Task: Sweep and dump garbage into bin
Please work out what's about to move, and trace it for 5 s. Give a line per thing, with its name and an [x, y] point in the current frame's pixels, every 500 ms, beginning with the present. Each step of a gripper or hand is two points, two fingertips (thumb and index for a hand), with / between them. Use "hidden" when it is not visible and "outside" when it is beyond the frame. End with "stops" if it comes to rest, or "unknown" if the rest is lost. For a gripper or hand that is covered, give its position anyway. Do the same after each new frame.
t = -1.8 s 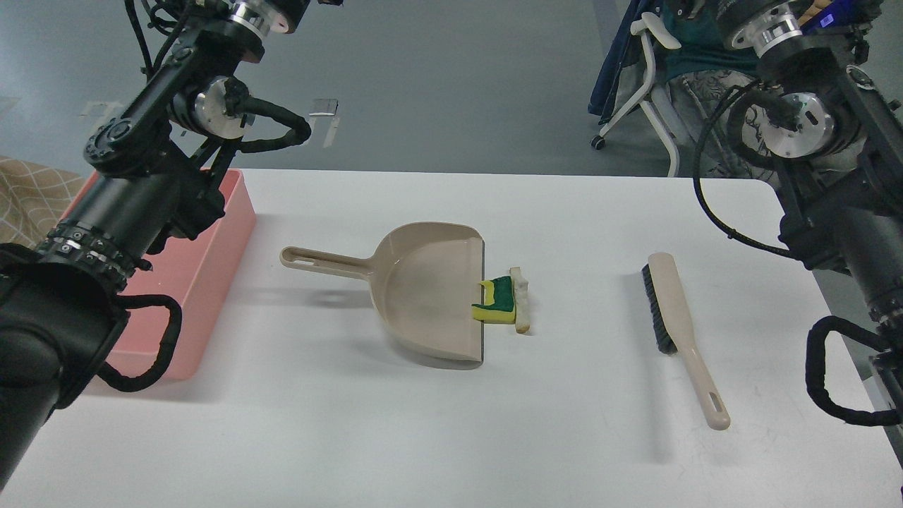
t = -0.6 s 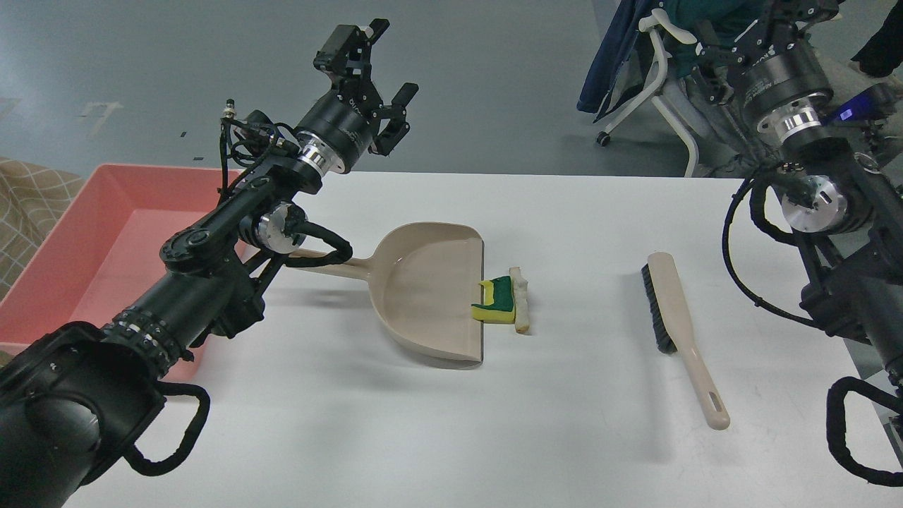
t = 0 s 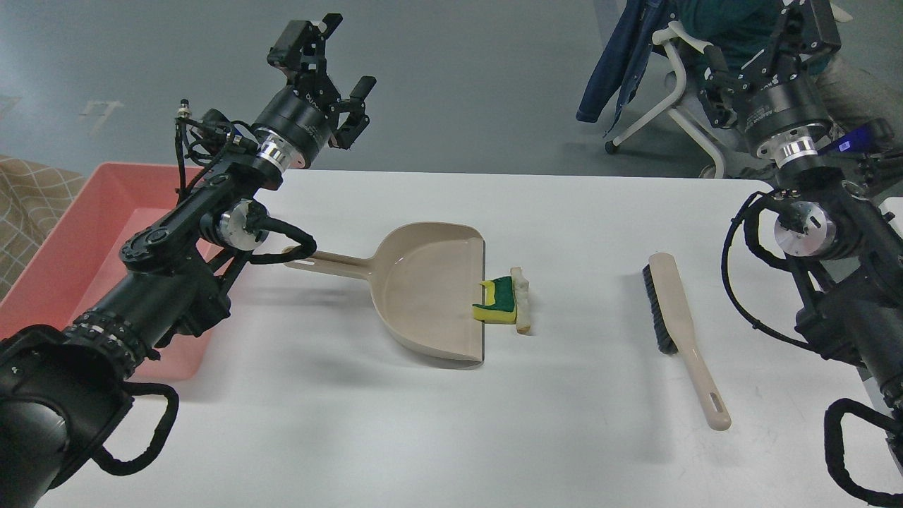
robot's left gripper: [341, 21]/[373, 79] [335, 23]/[369, 79] [345, 49]/[370, 107] [298, 130]/[294, 168] [344, 237]/[323, 262] [337, 258]/[314, 287] [342, 247]/[320, 278] [341, 247]/[330, 263] [338, 255]/[338, 255] [339, 250]/[339, 250] [341, 243]/[341, 243]
robot's right gripper: outside/[714, 43] outside/[713, 43] outside/[683, 54] [743, 1]/[683, 57] [739, 18]/[681, 73] [743, 22]/[685, 76] [743, 23]/[685, 77] [743, 20]/[685, 75] [744, 22]/[686, 76] [774, 6]/[726, 69] [799, 172]/[816, 215]

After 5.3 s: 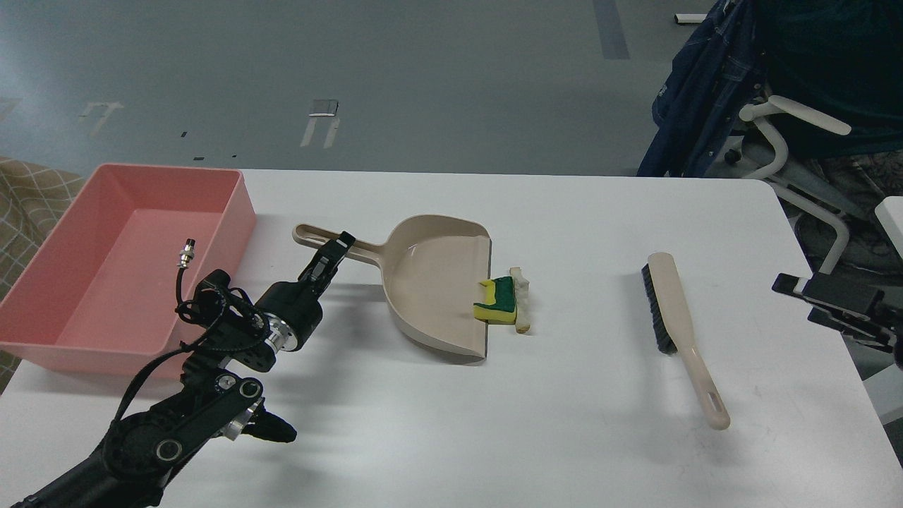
beige dustpan: [420, 279] [426, 277] [427, 277] [427, 276] [427, 275] [427, 275] [427, 275] [430, 277] [432, 277] [433, 278] [421, 236]
beige hand brush: [680, 329] [680, 329] [680, 329] [679, 329] [676, 330] [670, 323] [661, 313] [604, 313] [539, 298] [484, 277] [597, 283]
yellow and green sponge: [495, 301] [496, 301] [497, 301] [497, 301] [497, 301] [497, 301] [497, 301] [497, 300] [459, 294] [427, 288] [418, 248]
piece of white bread: [521, 301] [521, 301] [521, 301] [521, 301] [521, 301] [521, 301] [521, 301] [519, 301] [481, 301] [450, 301] [452, 257]
hand on the left: outside outside outside outside outside outside [902, 100]/[902, 116] [888, 75]/[889, 99] [872, 46]/[884, 65] [858, 23]/[880, 37] [859, 18]/[878, 37]
robot's right gripper: [789, 270]/[821, 302] [732, 357]/[778, 379] [691, 346]/[735, 365] [677, 362]/[705, 373] [669, 367]/[693, 376] [679, 375]/[679, 375] [673, 360]/[673, 360] [624, 360]/[624, 360] [549, 357]/[549, 357] [497, 323]/[497, 323] [598, 285]/[598, 285]

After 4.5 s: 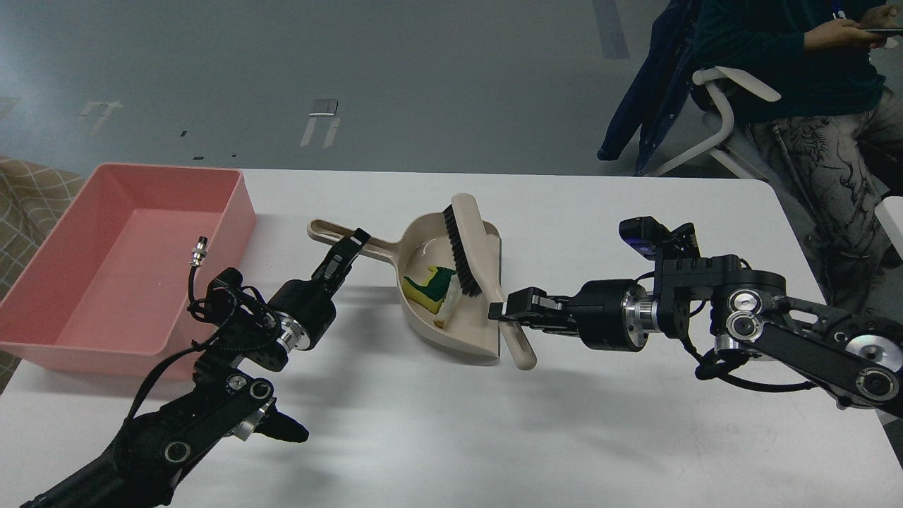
beige dustpan: [433, 278] [420, 231] [376, 166] [244, 99] [126, 158] [47, 193] [32, 123] [148, 59] [369, 139] [449, 231] [450, 260]
beige hand brush: [483, 271] [609, 284] [699, 298] [688, 311] [682, 314] [678, 315] [672, 317] [668, 317] stops
yellow and green sponge: [427, 288] [417, 243] [374, 181] [242, 114] [128, 173] [65, 211] [112, 281] [148, 320] stops
piece of white bread: [450, 301] [452, 252] [421, 185] [292, 118] [171, 184] [105, 232] [161, 275] [190, 272] [190, 272] hidden [190, 272]
robot's left gripper: [362, 240]/[362, 240] [355, 228]/[355, 228] [302, 157]/[302, 157] [116, 70]/[116, 70] outside outside outside outside [301, 93]/[301, 93] [380, 190]/[380, 190] [376, 217]/[376, 217]
robot's right gripper: [497, 315]/[497, 315] [619, 286]/[619, 286] [712, 347]/[712, 347] [699, 356]/[699, 356] [693, 358]/[693, 358] [690, 359]/[690, 359] [680, 364]/[680, 364] stops

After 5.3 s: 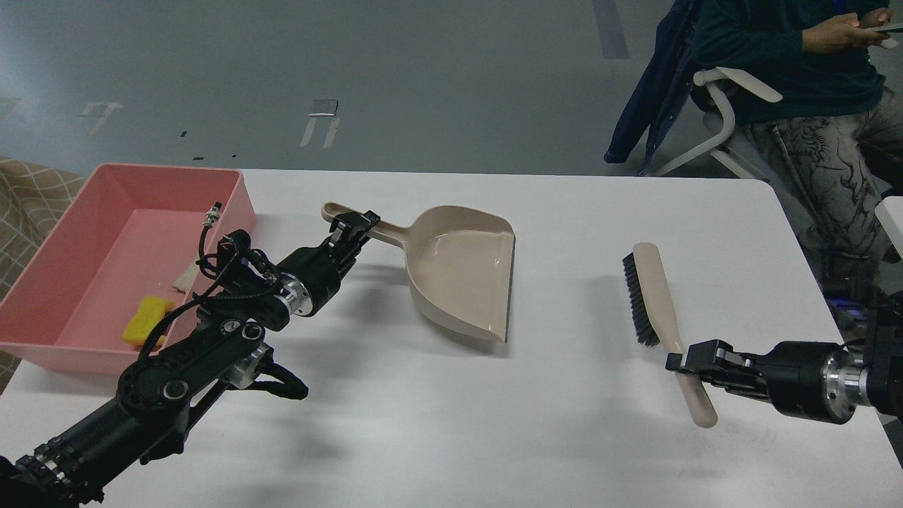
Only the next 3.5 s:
beige hand brush: [663, 323] [660, 310] [652, 302] [652, 314] [652, 327] stops
robot's left gripper: [375, 208]/[363, 243] [377, 227]/[359, 262] [355, 254]/[335, 286] [345, 255]/[326, 286] [345, 252]/[326, 283] [337, 261]/[318, 291] [208, 63]/[235, 122] outside
robot's right gripper: [674, 368]/[674, 368] [668, 354]/[668, 354] [663, 343]/[663, 343] [668, 364]/[668, 365] [661, 353]/[689, 377] [694, 350]/[730, 379] [784, 114]/[786, 175] outside

